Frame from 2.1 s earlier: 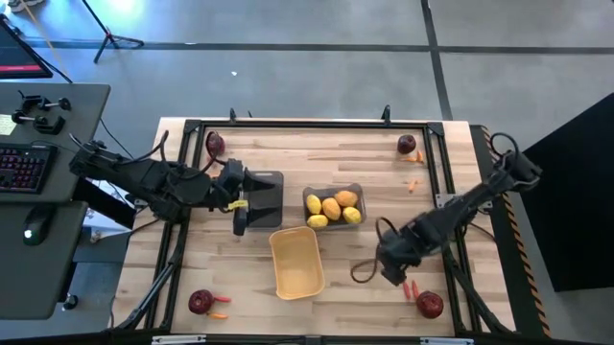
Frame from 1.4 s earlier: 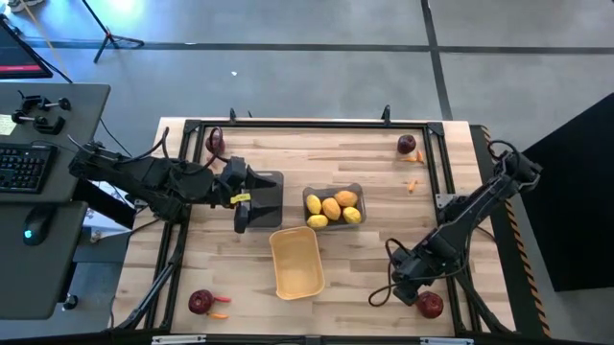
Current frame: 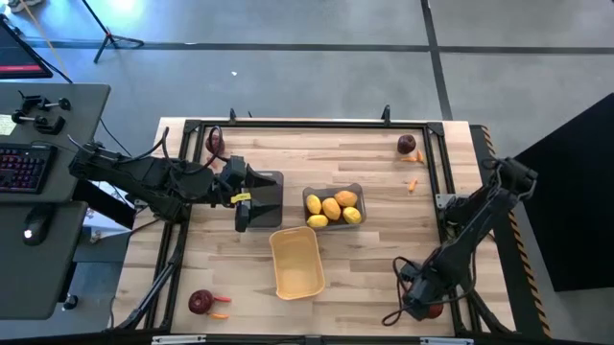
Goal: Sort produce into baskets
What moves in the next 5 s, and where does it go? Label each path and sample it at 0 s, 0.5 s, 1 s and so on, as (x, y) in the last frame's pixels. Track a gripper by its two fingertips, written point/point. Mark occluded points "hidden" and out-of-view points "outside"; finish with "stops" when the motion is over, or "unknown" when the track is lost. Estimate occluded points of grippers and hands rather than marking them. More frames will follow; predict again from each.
dark red onion: (430, 305) (430, 306) (415, 302) (350, 273) (313, 271) (304, 275) (300, 272) stops
robot's left gripper: (276, 182)/(280, 203) (276, 182)/(280, 203) (276, 183)/(279, 204) (268, 185)/(268, 206) (267, 185)/(268, 205) (267, 185)/(268, 205) (267, 185)/(268, 204) (268, 209)/(272, 222) (211, 294)/(227, 306) (192, 290)/(210, 302) (190, 292)/(208, 307)
robot's right gripper: (420, 312)/(436, 293) (421, 315)/(437, 295) (413, 312)/(423, 296) (336, 278)/(341, 262) (304, 280)/(308, 265) (303, 283)/(306, 267) (300, 274)/(303, 258) (341, 234)/(348, 214) (348, 236)/(352, 223) stops

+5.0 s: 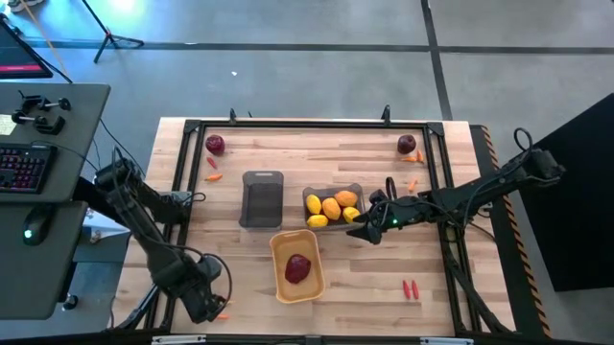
dark red onion: hidden hidden hidden hidden hidden hidden (256, 255) (283, 244) (287, 248) stops
robot's left gripper: (190, 292)/(208, 307) (192, 293)/(210, 310) (192, 294)/(210, 311) (193, 298)/(210, 315) (197, 297)/(214, 313) (194, 295)/(206, 307) (250, 235)/(260, 247) (280, 239)/(288, 253) (280, 240)/(289, 256) (281, 241)/(288, 260) (265, 197)/(274, 215)
robot's right gripper: (347, 232)/(352, 221) (346, 231)/(352, 219) (346, 231)/(353, 219) (346, 231)/(353, 219) (346, 230)/(353, 218) (347, 230)/(355, 218) (347, 230)/(355, 218) (347, 228)/(355, 216) (347, 228)/(354, 217) (344, 229)/(350, 217) (346, 200)/(346, 195)

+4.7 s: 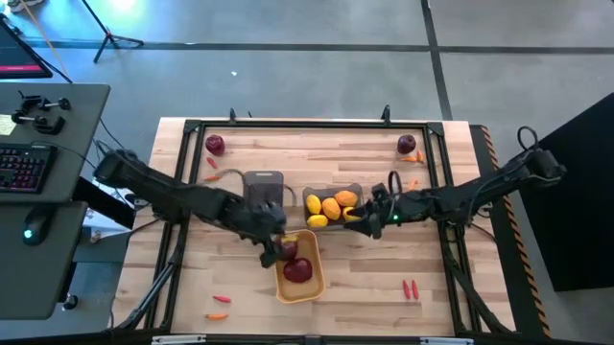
dark red onion: (215, 145) hidden hidden hidden (216, 145) (221, 145) (223, 146) (240, 167) (268, 203) (296, 239) (301, 241)
robot's left gripper: (281, 235)/(288, 254) (237, 181)/(253, 194) (205, 146)/(226, 149) (204, 142)/(223, 137) (205, 138)/(223, 131) (209, 146)/(226, 138) (214, 146)/(231, 138) (227, 134)/(240, 129) (276, 180)/(285, 187) (300, 231)/(305, 243) (303, 234)/(310, 244)
robot's right gripper: (343, 224)/(346, 213) (346, 197)/(345, 195) (335, 170)/(339, 172) (341, 168)/(344, 168) (341, 169)/(345, 167) (341, 168)/(345, 166) (341, 167)/(345, 165) (342, 166)/(343, 166) (344, 168)/(343, 170) (342, 190)/(339, 188) (344, 216)/(340, 210)

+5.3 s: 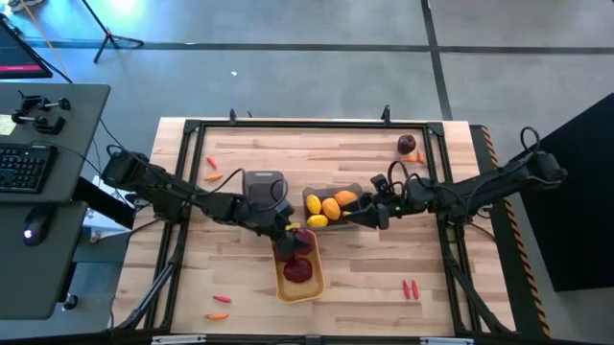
dark red onion: (407, 144) (407, 144) (407, 144) hidden (407, 144) (407, 144) (407, 144) (406, 143) (400, 142) (366, 174) (324, 236)
robot's left gripper: (303, 235)/(309, 246) (304, 224)/(305, 237) (262, 163)/(274, 177) (259, 160)/(271, 176) (252, 149)/(267, 161) (249, 149)/(264, 162) (251, 152)/(265, 165) (250, 150)/(264, 163) (251, 156)/(264, 169) (251, 147)/(264, 158) (271, 163)/(280, 168)
robot's right gripper: (344, 217)/(340, 209) (350, 208)/(341, 198) (346, 178)/(354, 179) (360, 133)/(366, 141) (389, 135)/(411, 141) (401, 135)/(422, 144) (398, 140)/(417, 150) (400, 138)/(418, 148) (399, 142)/(411, 147) (351, 161)/(362, 160) (320, 255)/(323, 243)

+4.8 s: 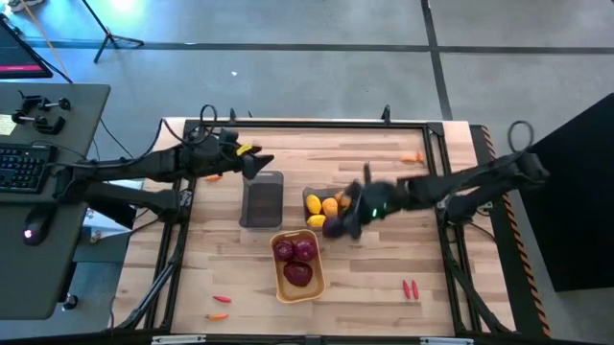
dark red onion: (334, 227) (309, 250) (307, 253) (305, 256) (303, 253) (304, 260) (306, 265) stops
robot's left gripper: (262, 149)/(273, 157) (280, 171)/(286, 177) (275, 179)/(277, 188) (274, 177)/(277, 187) (274, 178)/(277, 188) (274, 179)/(278, 190) (272, 185)/(273, 196) (230, 294)/(235, 313) (220, 289)/(221, 310) (225, 290)/(225, 302) (229, 287)/(229, 287)
robot's right gripper: (329, 228)/(334, 219) (305, 255)/(309, 242) (301, 256)/(305, 243) (300, 263)/(302, 250) (297, 252)/(302, 238) (297, 255)/(302, 237) (296, 228)/(300, 209) (326, 217)/(337, 197) stops

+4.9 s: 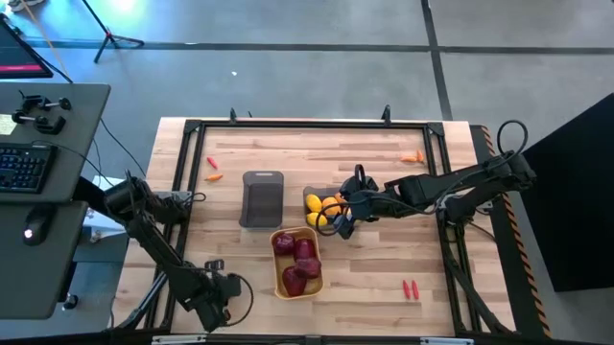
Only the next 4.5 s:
red chili pepper: hidden (248, 212) (258, 197) hidden (273, 205) stops
red chili pepper: (406, 289) (406, 289) (406, 289) (406, 289) (406, 289) hidden (406, 289) hidden hidden (315, 232)
robot's left gripper: (228, 292)/(228, 296) (245, 230)/(245, 230) (263, 191)/(264, 192) (262, 190)/(263, 192) (260, 194)/(266, 201) (262, 207)/(268, 214) (267, 207)/(273, 215) (267, 206)/(274, 214) (267, 209)/(273, 217) (261, 167)/(265, 176)
robot's right gripper: (328, 216)/(341, 198) (337, 216)/(351, 197) (339, 219)/(354, 201) (343, 226)/(357, 207) (349, 231)/(363, 212) (394, 288)/(415, 277) (396, 291)/(413, 286) (394, 292)/(410, 288) (402, 290)/(409, 289) (345, 255)/(345, 255)

